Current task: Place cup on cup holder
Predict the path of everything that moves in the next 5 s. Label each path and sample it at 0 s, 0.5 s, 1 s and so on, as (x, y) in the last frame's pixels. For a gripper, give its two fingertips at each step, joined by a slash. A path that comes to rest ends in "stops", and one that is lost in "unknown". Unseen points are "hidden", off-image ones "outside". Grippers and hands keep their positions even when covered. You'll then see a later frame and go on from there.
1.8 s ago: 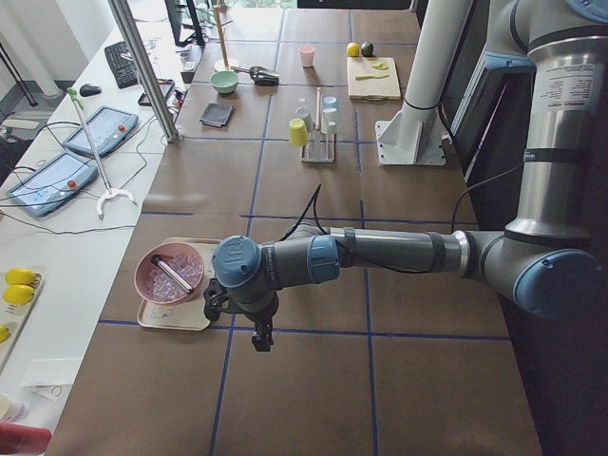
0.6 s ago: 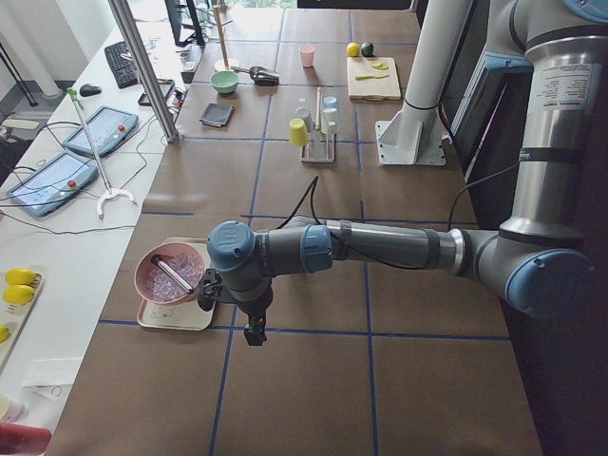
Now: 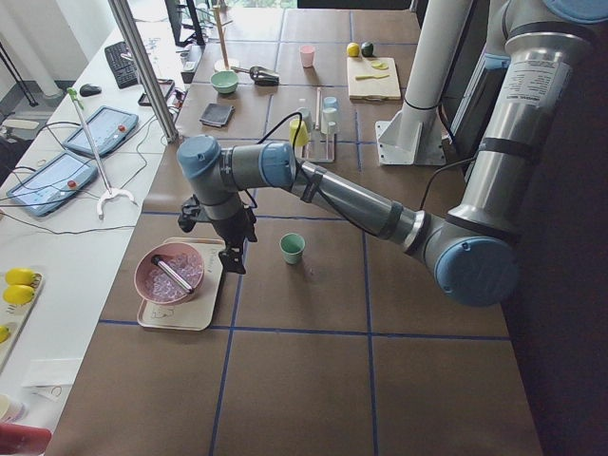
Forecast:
green cup: (293, 248) (293, 248) (293, 248) (293, 248) (293, 248) (293, 248) (293, 248) (293, 248) (293, 248) (292, 247) (283, 233)
robot's left gripper: (244, 276)/(254, 246) (253, 233)/(267, 209) (254, 235)/(266, 213) (259, 247)/(271, 225) (267, 244)/(277, 223) (274, 253)/(284, 232) (280, 258)/(289, 236) (288, 260)/(295, 239) (292, 263)/(298, 242) (293, 265)/(299, 244) (297, 258)/(300, 242)
robot's right gripper: (304, 5)/outside (291, 13)/(292, 5) (286, 27)/(287, 19) (289, 41)/(291, 33) (297, 51)/(298, 42) (300, 55)/(301, 46) (304, 57)/(305, 49) (307, 62)/(307, 55) (309, 65)/(309, 58) stops

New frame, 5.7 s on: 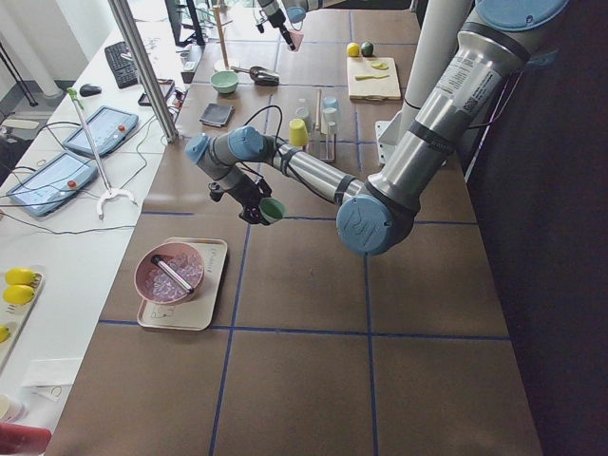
green cup: (270, 211) (260, 187) (249, 163) hidden hidden hidden (333, 94) (333, 96) (333, 99) (331, 104) (330, 110)
pink cup: (295, 40) (286, 40) (277, 40) (271, 39) (266, 39) (273, 45) (279, 51) (281, 57) (279, 63) (283, 74) (289, 86)
robot's left gripper: (270, 225)/(277, 210) (254, 192)/(264, 178) (240, 169)/(255, 159) (238, 140)/(255, 134) (244, 110)/(261, 109) (270, 86)/(287, 86) (306, 88)/(323, 87) (333, 99)/(349, 97) (327, 100)/(342, 97) (324, 106)/(340, 103) (323, 111)/(338, 108)
robot's right gripper: (296, 52)/(294, 47) (291, 47)/(285, 45) (285, 49)/(275, 48) (277, 50)/(265, 49) (273, 49)/(261, 46) (276, 46)/(263, 44) (285, 59)/(271, 57) (285, 54)/(270, 53) (284, 63)/(268, 59) (291, 83)/(277, 76) (296, 93)/(282, 86)

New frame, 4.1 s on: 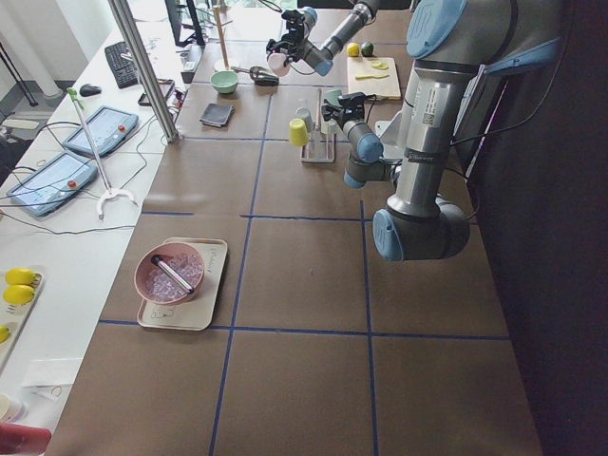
green cup: (333, 100) (331, 105) (330, 111) (330, 125) (329, 132) stops
pink cup: (278, 64) (284, 76) (290, 88) (294, 92) (299, 95) (303, 97) hidden hidden hidden hidden (300, 105)
robot's left gripper: (326, 101)/(342, 98) (324, 107)/(339, 104) (323, 111)/(338, 108) (323, 113)/(338, 110) (320, 114)/(342, 109) (306, 101)/(329, 96) (292, 96)/(314, 92) (284, 110)/(306, 107) (269, 155)/(290, 149) (263, 198)/(283, 185) (263, 242)/(274, 218)
robot's right gripper: (284, 66)/(269, 61) (292, 85)/(278, 77) (296, 94)/(282, 87) (301, 101)/(287, 94) (306, 102)/(292, 96) (311, 102)/(297, 96) (315, 101)/(295, 93) (306, 96)/(286, 87) (284, 95)/(264, 86) (269, 92)/(251, 82) (265, 87)/(250, 77)

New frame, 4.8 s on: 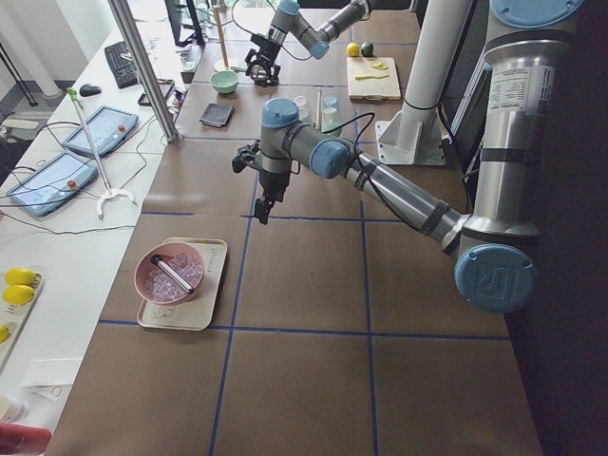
robot's left gripper: (264, 221)/(279, 201) (264, 263)/(269, 236) (273, 309)/(273, 278) (272, 331)/(272, 297) (270, 324)/(270, 290) stops
robot's right gripper: (265, 90)/(249, 79) (270, 84)/(256, 75) (273, 79)/(260, 70) (270, 61)/(261, 52) (269, 33)/(265, 24) (290, 13)/(290, 6) (314, 7)/outside stops

